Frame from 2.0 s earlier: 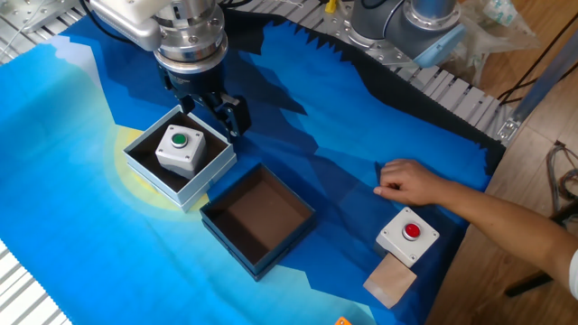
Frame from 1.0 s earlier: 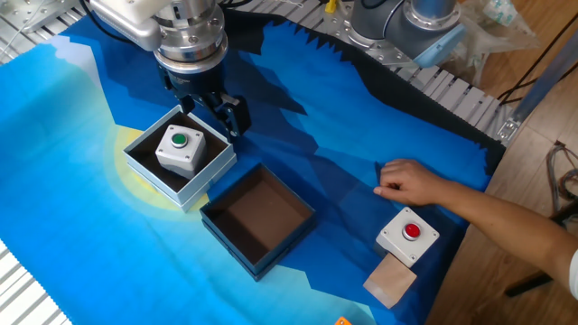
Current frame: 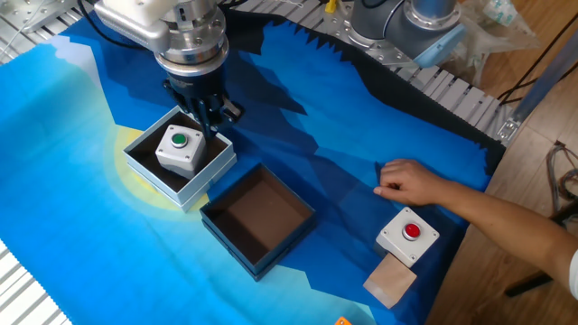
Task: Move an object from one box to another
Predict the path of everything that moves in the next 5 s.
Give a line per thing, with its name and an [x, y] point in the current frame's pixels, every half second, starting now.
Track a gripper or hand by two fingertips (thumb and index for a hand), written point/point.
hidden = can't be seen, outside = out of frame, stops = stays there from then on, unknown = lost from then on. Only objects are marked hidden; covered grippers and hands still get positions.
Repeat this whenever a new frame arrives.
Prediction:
gripper: [212, 128]/[211, 128] [212, 128]/[211, 128] [210, 131]/[210, 131] [208, 128]/[207, 127] [215, 121]/[214, 121] [204, 132]/[174, 119] [203, 125]/[159, 114] [207, 127]/[163, 118] [205, 134]/[163, 127] [202, 146]/[170, 141] [193, 153]/[193, 153]

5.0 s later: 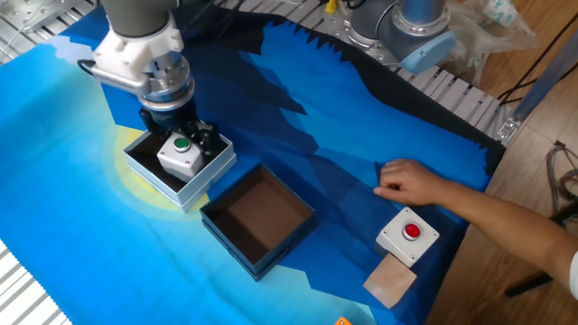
white switch box with green button: [182, 155] [200, 161] [217, 166] [217, 164] [202, 153] [219, 160] [243, 177] [241, 181] [239, 181] [244, 180] [245, 179]
light blue open box: [180, 158] [182, 160] [185, 161] [187, 162] [187, 162] [179, 156] [167, 147] stops
dark blue open box: [258, 221] [263, 216] [268, 210] [270, 204] [268, 200] [253, 197] [237, 192] [246, 196] stops
human hand: [374, 190]/[381, 184] [353, 194]/[355, 186] [332, 197]/[330, 188] [318, 198]/[314, 187] [318, 198]/[313, 186] [301, 198]/[298, 186] [286, 198]/[282, 186] [313, 192]/[310, 185] [345, 181]/[348, 176] [348, 189]/[350, 183] [348, 190]/[350, 184]
gripper: [192, 153]/[192, 153] [204, 147]/[203, 147] [222, 148]/[222, 147] [231, 161]/[231, 161] [203, 140]/[202, 139] [228, 148]/[227, 147] [252, 168]/[252, 168] [255, 178]/[242, 170] [265, 177]/[225, 160] [267, 174]/[231, 162] [252, 164]/[222, 154]

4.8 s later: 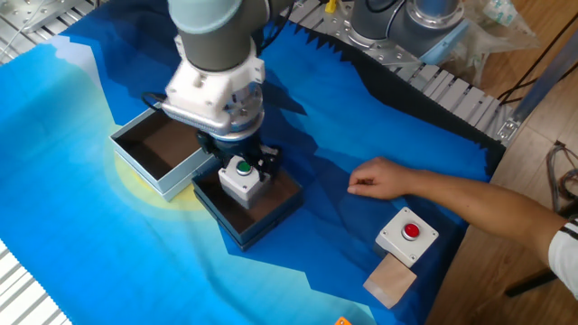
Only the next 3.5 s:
gripper: [263, 174]/[230, 162] [229, 146]/[206, 138] [186, 125]/[182, 124] [183, 123]/[183, 123] [194, 123]/[193, 123] [187, 129]/[186, 129] [187, 103]/[187, 103] [193, 98]/[192, 97]

